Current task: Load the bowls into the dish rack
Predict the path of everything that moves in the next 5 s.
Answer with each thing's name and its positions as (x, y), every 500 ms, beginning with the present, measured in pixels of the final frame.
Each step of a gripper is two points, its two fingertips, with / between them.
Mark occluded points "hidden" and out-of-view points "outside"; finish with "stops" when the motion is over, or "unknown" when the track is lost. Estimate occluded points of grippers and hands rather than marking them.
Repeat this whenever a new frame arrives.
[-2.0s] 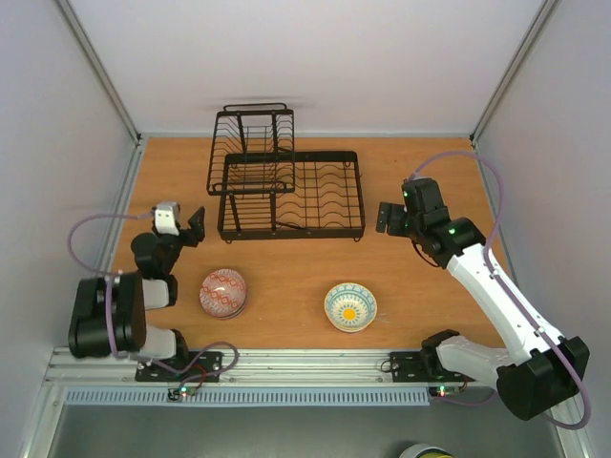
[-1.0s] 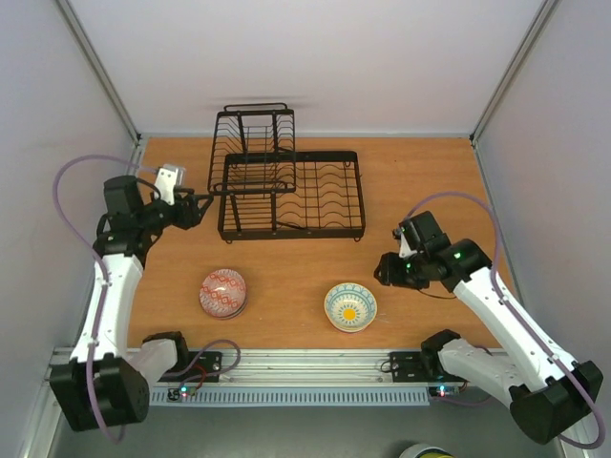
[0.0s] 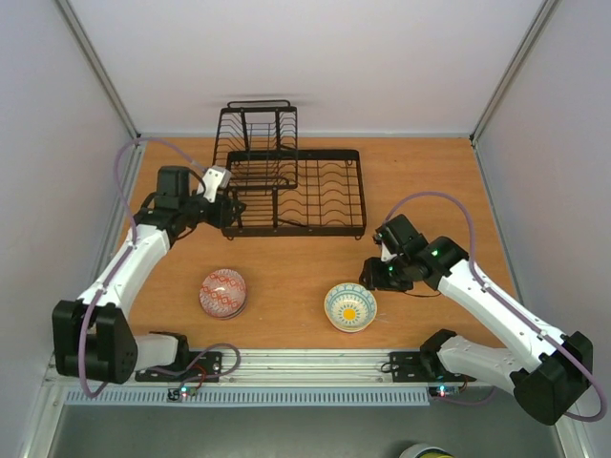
teal and yellow patterned bowl: (350, 306) (350, 306) (350, 306) (349, 305) (347, 303) (347, 291) (341, 280) (333, 271) (322, 271) (314, 269) (312, 266)
robot's left gripper: (234, 199)/(248, 206) (233, 180)/(248, 187) (219, 177)/(234, 184) (232, 195)/(245, 204) (248, 208)/(260, 217) (264, 217)/(276, 229) (310, 251)/(316, 264) (322, 269)/(328, 281) (322, 266)/(323, 267) (312, 256)/(312, 257) (310, 253)/(311, 254)
robot's right gripper: (354, 276)/(368, 271) (353, 278)/(367, 273) (355, 281)/(368, 276) (361, 285)/(369, 282) (361, 292)/(363, 291) (362, 276)/(362, 276) (356, 263)/(356, 263) (347, 254)/(347, 254) (337, 259)/(341, 256) (330, 263)/(344, 252) (321, 264)/(332, 254)

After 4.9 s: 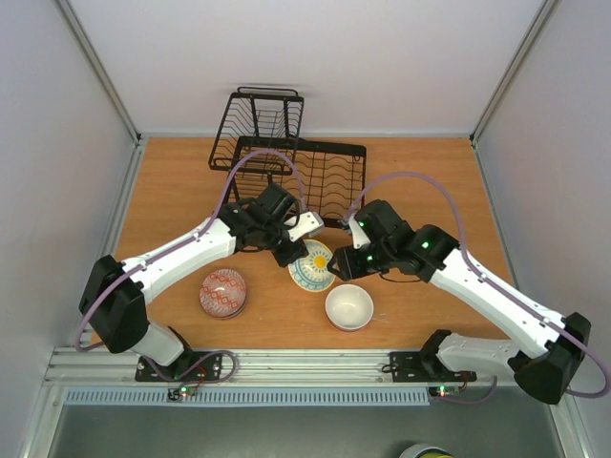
teal and yellow patterned bowl: (312, 265) (314, 267) (316, 262) (344, 208) (355, 149) (354, 137) (349, 142) (339, 150) stops
robot's left gripper: (310, 253)/(310, 254) (312, 256)/(313, 257) (310, 251)/(312, 254) (269, 194)/(293, 228) (234, 183)/(265, 212) (237, 187)/(267, 216) (237, 188)/(267, 217) (239, 189)/(268, 218) stops
robot's right gripper: (322, 264)/(333, 253) (319, 255)/(326, 248) (326, 245)/(327, 244) (362, 190)/(363, 189) (361, 125)/(361, 124) (362, 115)/(362, 115) (353, 122)/(353, 121) (344, 133)/(344, 132) (345, 144)/(346, 133) (346, 151)/(351, 131) (362, 118)/(379, 98)

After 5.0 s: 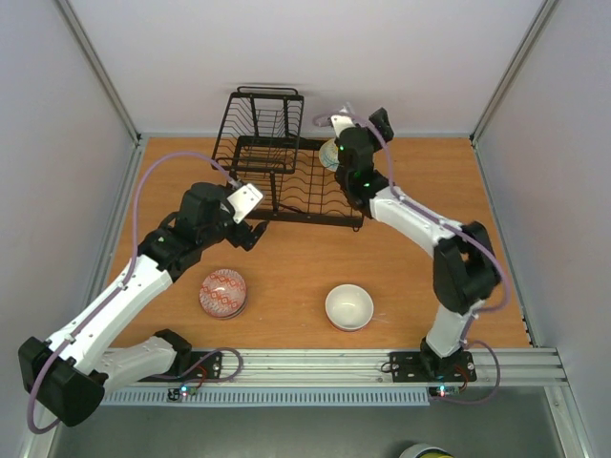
plain white bowl: (348, 307) (348, 307) (348, 307) (348, 307) (348, 307) (351, 282) (347, 238) hidden (335, 144) (332, 158) (332, 161)
robot's left gripper: (243, 193)/(270, 222) (251, 200)/(276, 229) (251, 200)/(277, 228) (252, 203)/(277, 231) (252, 204)/(277, 232) (252, 204)/(277, 232) (250, 202)/(275, 230) stops
robot's right gripper: (362, 121)/(380, 102) (357, 262)/(367, 252) (352, 292)/(361, 285) (355, 300)/(363, 294) (358, 298)/(359, 297) (362, 274)/(363, 274) (358, 194)/(359, 194) (333, 141)/(333, 140) (338, 129)/(338, 129) (333, 147)/(333, 146) (332, 146)/(332, 145)

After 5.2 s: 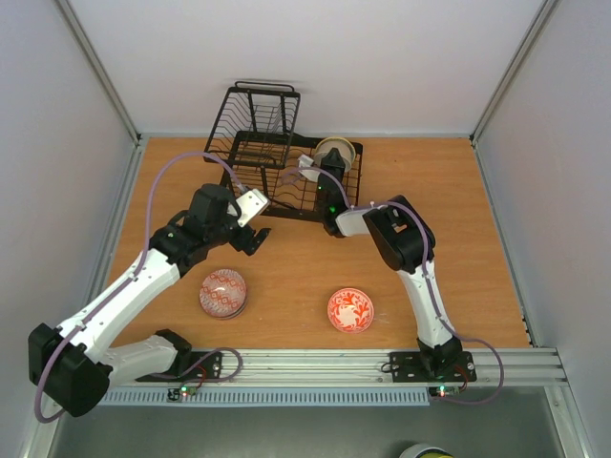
plain white bowl: (333, 159) (334, 159) (334, 161) (337, 175) (320, 191) (280, 181) (274, 179) (274, 179) (275, 180) (287, 171) (310, 163)
robot's right gripper: (335, 145)/(335, 145) (335, 144)/(335, 143) (339, 148)/(336, 136) (348, 148)/(352, 134) (351, 151)/(353, 149) (343, 154)/(354, 147) (292, 161)/(302, 157) (285, 171)/(293, 169) (285, 173)/(287, 172) (295, 166)/(295, 166) (333, 144)/(333, 144)

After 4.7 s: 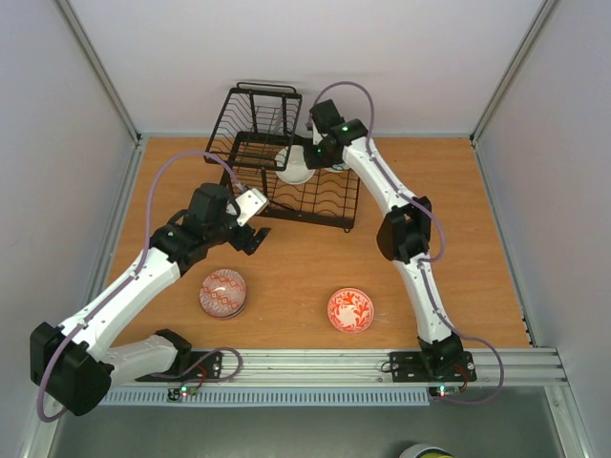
plain white bowl: (295, 165) (318, 162) (330, 158) (330, 156) (335, 158) (335, 160) stops
robot's right gripper: (306, 153)/(306, 153) (338, 151)/(339, 151) (333, 138)/(333, 137) (331, 140)/(331, 140) (336, 143)/(336, 143) (338, 146)/(338, 145) (338, 149)/(337, 142) (340, 154)/(339, 143) (340, 158)/(348, 138) (356, 213)/(369, 205) (362, 310)/(373, 304)

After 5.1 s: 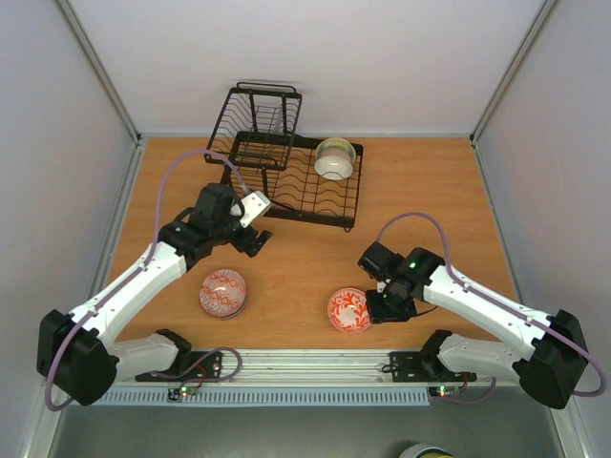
orange floral bowl: (350, 310) (350, 312) (351, 292) (336, 223) hidden (328, 169) (332, 167) (335, 166) (336, 169) (337, 172) hidden
robot's right gripper: (363, 316)/(373, 310) (356, 318)/(362, 316) (363, 289)/(363, 289) (350, 204)/(350, 203) (332, 160)/(333, 159) (330, 150)/(330, 150) (337, 148)/(336, 148) (339, 149)/(339, 149) (342, 153)/(340, 147) (342, 157)/(340, 146) (342, 162)/(342, 148)

